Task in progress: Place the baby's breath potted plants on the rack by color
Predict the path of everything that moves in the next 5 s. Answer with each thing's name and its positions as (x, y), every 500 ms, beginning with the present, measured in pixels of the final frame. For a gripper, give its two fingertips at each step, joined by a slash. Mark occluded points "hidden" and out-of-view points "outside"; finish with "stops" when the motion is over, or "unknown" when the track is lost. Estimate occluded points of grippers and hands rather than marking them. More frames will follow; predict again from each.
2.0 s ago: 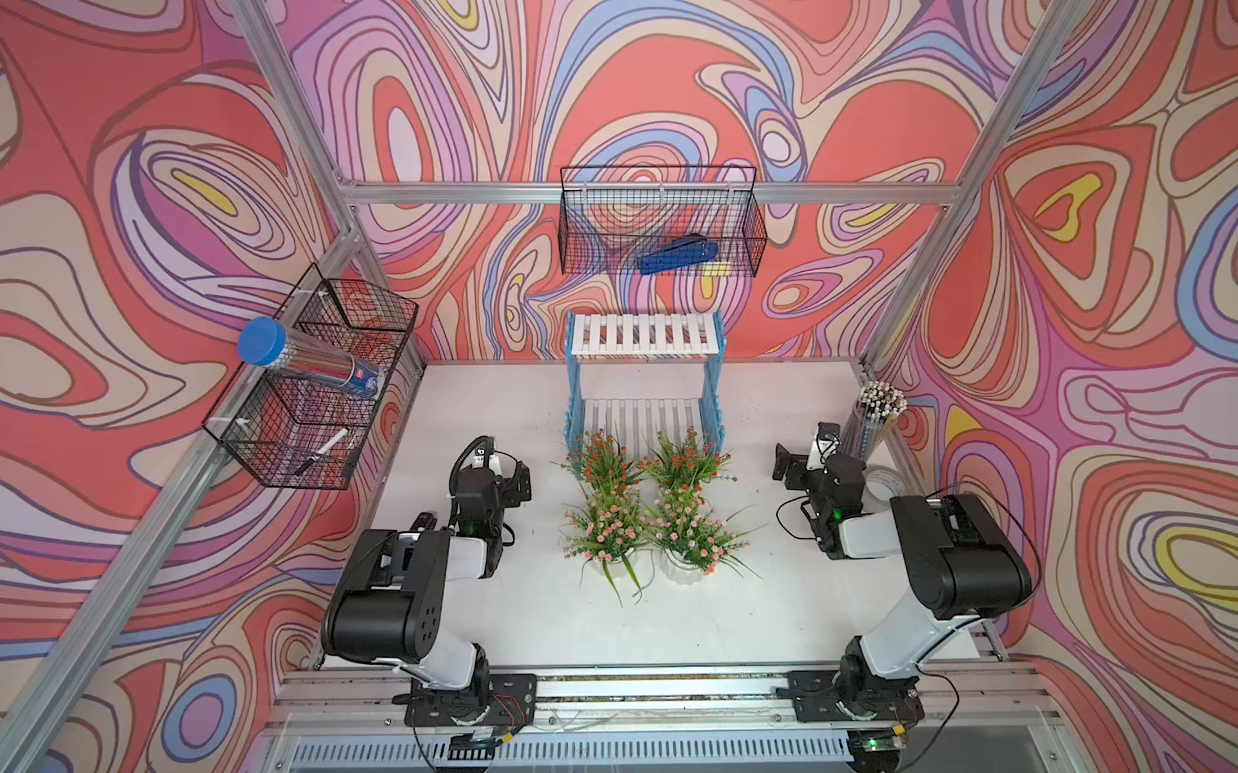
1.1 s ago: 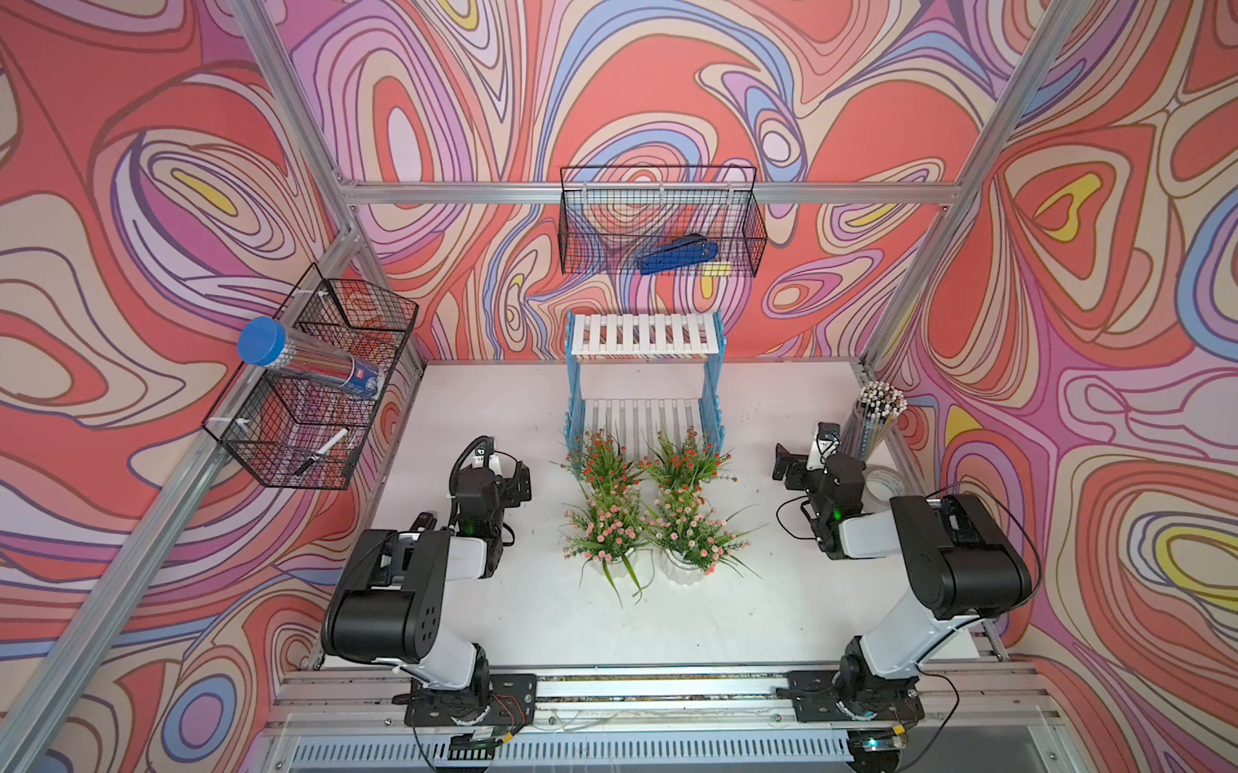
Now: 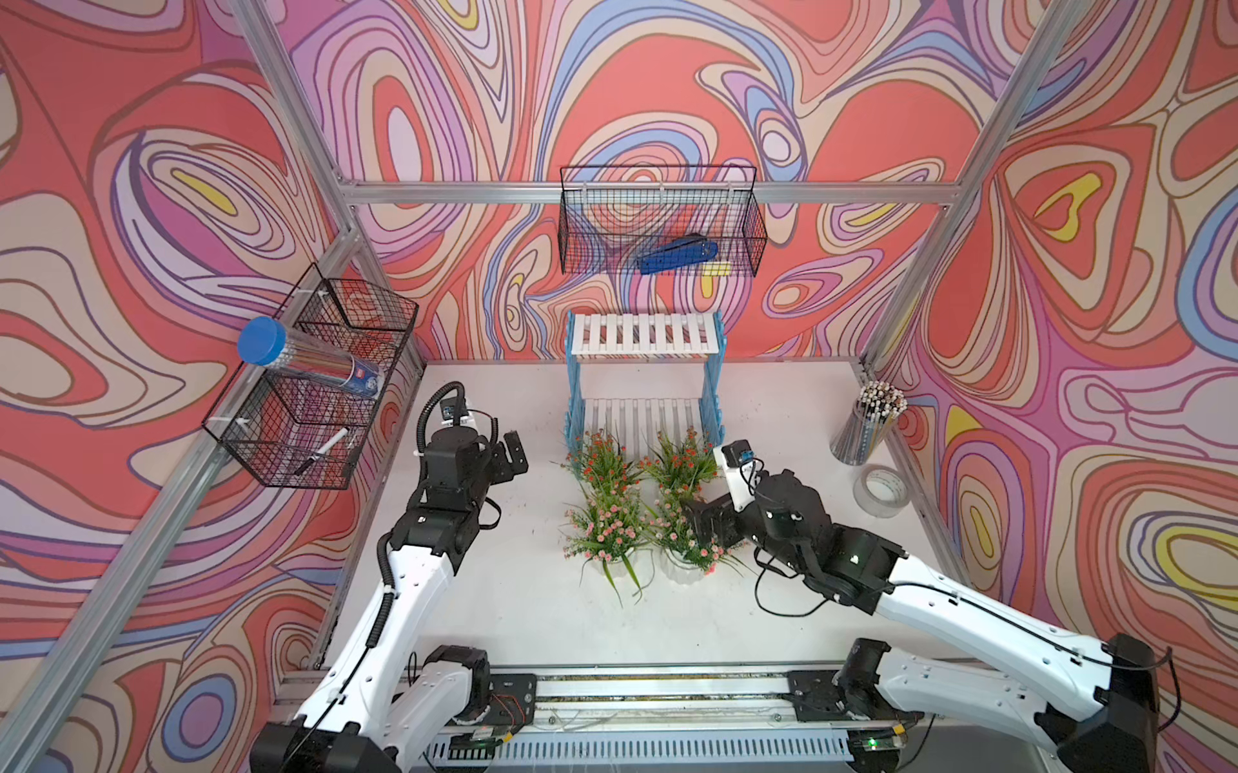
pink flower potted plant: (687, 539) (687, 539) (687, 539) (687, 539) (683, 535) (679, 530) (678, 529) (679, 520) (677, 477) (653, 364) (669, 292)
robot's right gripper: (682, 501)/(727, 478) (684, 571)/(731, 542) (685, 604)/(731, 580) (673, 594)/(716, 567) (662, 565)/(705, 543) (656, 551)/(699, 531) (656, 552)/(696, 532) (662, 550)/(702, 528) (655, 507)/(699, 484) (635, 396)/(682, 376) (652, 326)/(697, 314)

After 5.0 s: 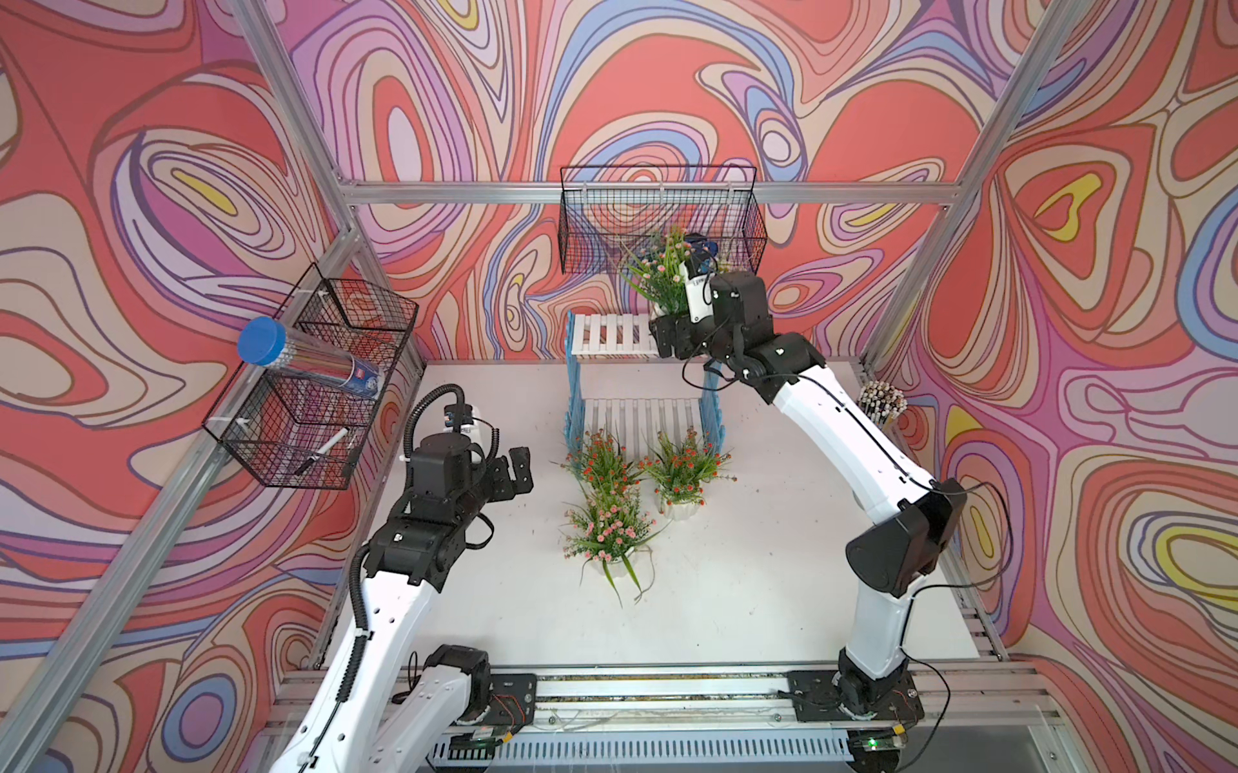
robot's left gripper: (474, 459)/(528, 452) (475, 459)/(529, 452) (476, 459)/(530, 452) (480, 461)/(533, 455) (489, 470)/(540, 464) (521, 526)/(573, 530) (550, 578)/(601, 590) (591, 565)/(636, 586) (595, 541)/(639, 564) (601, 527)/(642, 551) (610, 521)/(647, 544)
robot's right gripper: (651, 325)/(696, 313) (660, 328)/(704, 316) (660, 321)/(703, 311) (660, 321)/(705, 310) (680, 338)/(728, 325) (702, 395)/(748, 382) (701, 398)/(746, 384) (702, 401)/(746, 387) (701, 404)/(745, 390) stops

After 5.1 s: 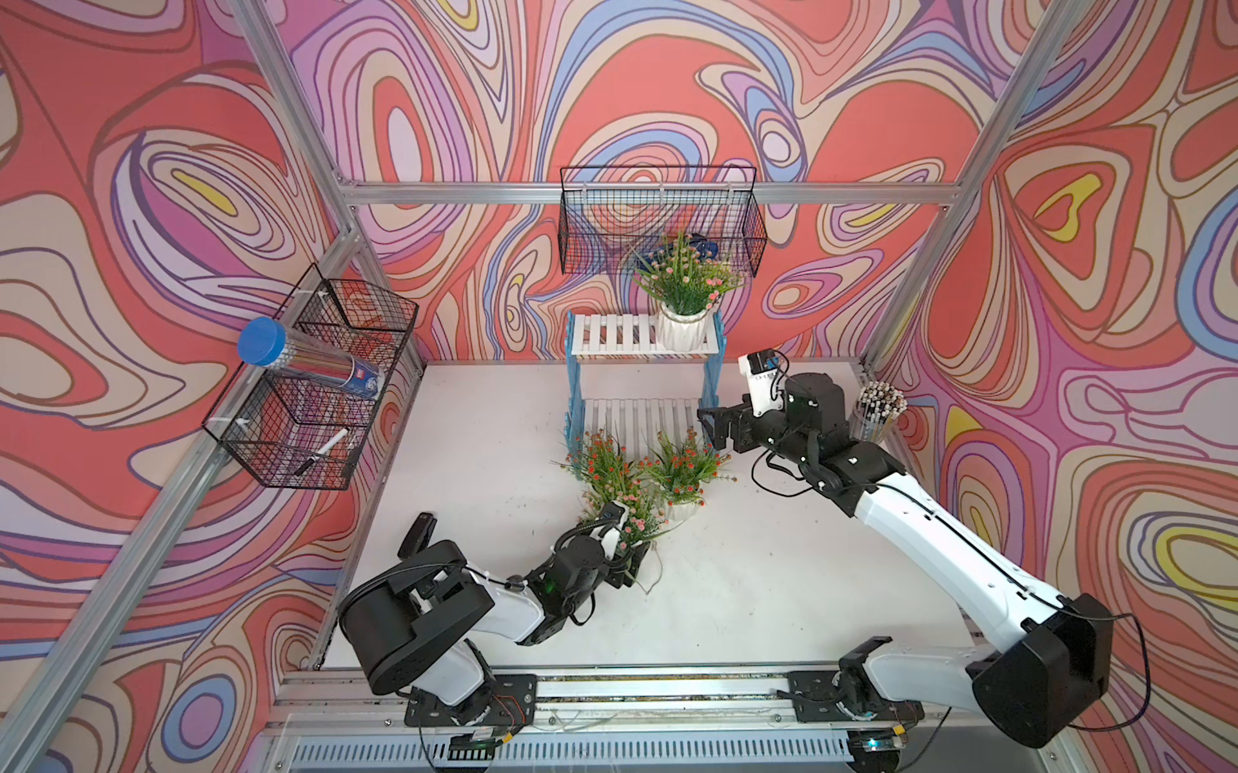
pink flower potted plant: (623, 530) (616, 534) (607, 522) (606, 478) (610, 401) (615, 317) (617, 286) (616, 288) stops
robot's left gripper: (611, 522)/(646, 543) (600, 528)/(637, 551) (589, 535)/(627, 559) (589, 489)/(633, 509) (576, 400)/(627, 414) (590, 331)/(636, 343) (597, 300)/(640, 311) (597, 304)/(638, 314) (598, 304)/(643, 315) (590, 308)/(636, 319) (582, 315)/(631, 326)
robot's right gripper: (699, 412)/(742, 399) (699, 418)/(742, 406) (699, 423)/(742, 411) (700, 423)/(742, 411) (700, 423)/(742, 410) (697, 427)/(738, 415) (705, 436)/(745, 423) (706, 449)/(747, 437) stops

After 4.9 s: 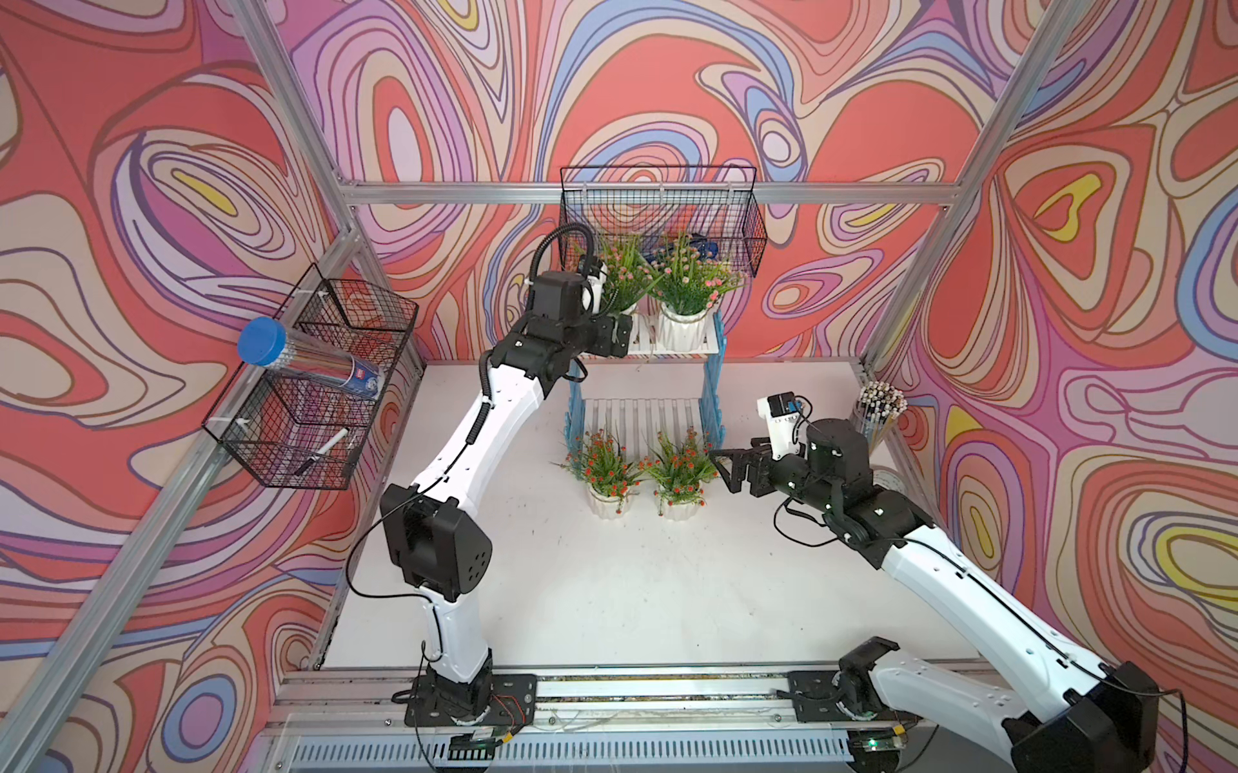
red flower potted plant: (606, 475) (606, 475) (606, 475) (606, 475) (606, 475) (610, 475) (615, 473) (617, 472) (613, 470) (617, 427) (613, 414)
robot's left gripper: (584, 313)/(632, 324) (572, 382)/(619, 396) (572, 513)/(617, 532) (587, 525)/(631, 541) (592, 507)/(635, 521) (597, 488)/(639, 502) (608, 470)/(649, 487) (612, 471)/(646, 486) (606, 471)/(644, 486) (607, 430)/(648, 438) (600, 420)/(640, 424)

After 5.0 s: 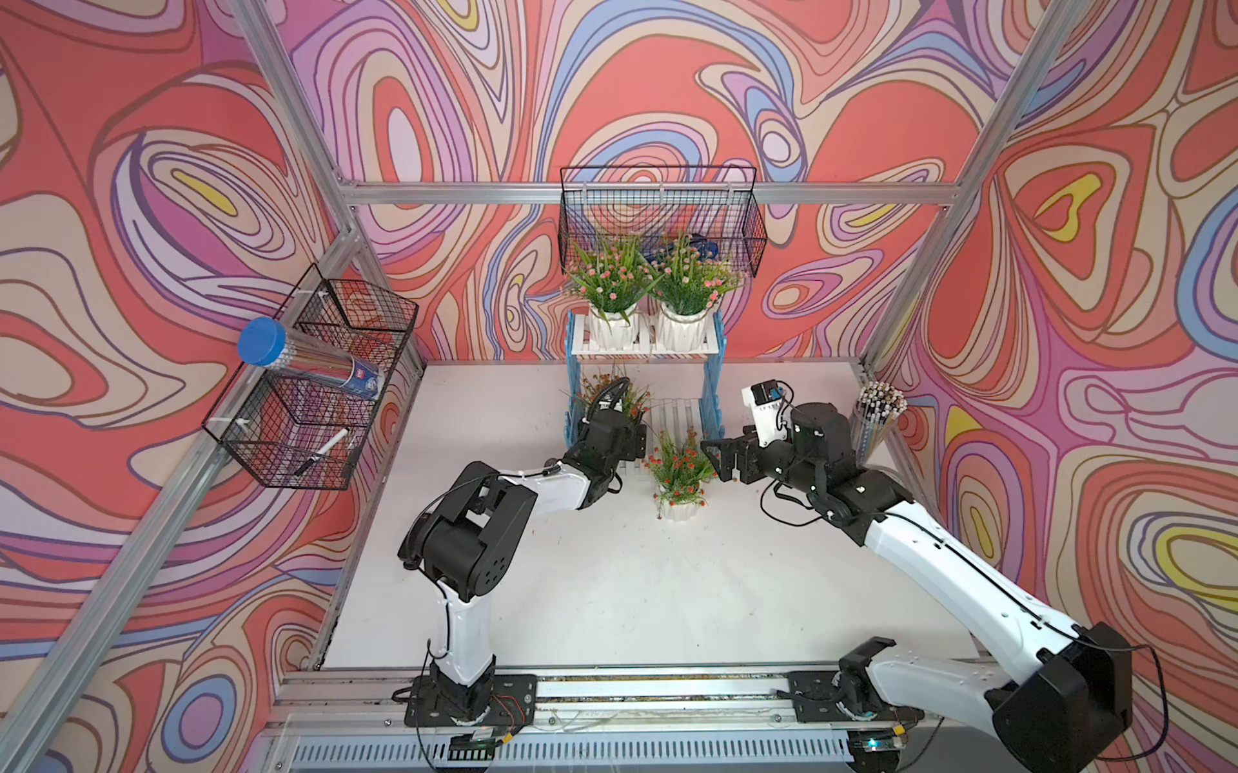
red flower potted plant: (681, 475) (681, 475) (681, 475) (681, 475) (681, 475) (681, 475) (681, 475) (679, 476) (675, 477) (671, 477) (671, 452)
robot's left gripper: (600, 420)/(640, 424) (600, 420)/(639, 424) (597, 421)/(638, 425) (596, 422)/(640, 424) (593, 432)/(640, 434) (570, 469)/(617, 474) (558, 483)/(607, 487) (554, 483)/(603, 489) (545, 484)/(595, 489) (538, 487)/(588, 492) (533, 492)/(584, 496)
robot's right gripper: (702, 444)/(743, 431) (703, 450)/(744, 436) (704, 457)/(745, 442) (705, 459)/(745, 444) (707, 461)/(747, 446) (691, 525)/(730, 504) (675, 524)/(716, 512) (654, 500)/(695, 487) (645, 498)/(685, 483) (648, 500)/(686, 484) (649, 476)/(690, 461)

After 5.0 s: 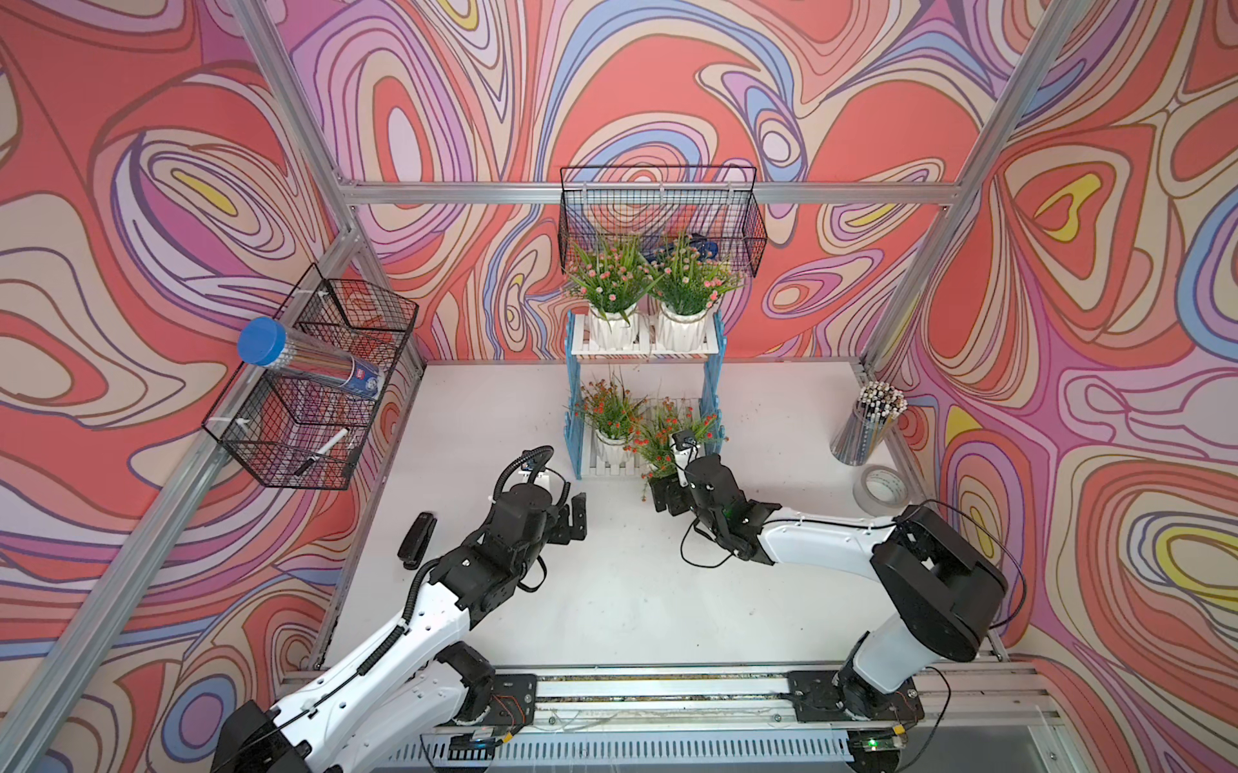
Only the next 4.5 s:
red flower potted plant: (671, 452) (670, 435) (669, 417) stops
robot's left gripper: (533, 492)/(584, 496) (528, 490)/(579, 494) (524, 493)/(576, 496) (521, 494)/(573, 497) (521, 485)/(574, 488) (493, 459)/(547, 457) (474, 502)/(522, 502) (484, 479)/(530, 481) (482, 469)/(528, 470) (482, 469)/(528, 470)
robot's right gripper: (649, 476)/(690, 461) (648, 442)/(688, 434) (645, 439)/(684, 433) (646, 433)/(688, 429) (647, 431)/(691, 425) (705, 417)/(755, 411) (770, 450)/(818, 451) (783, 454)/(828, 458) (780, 446)/(824, 449) (779, 446)/(823, 449)

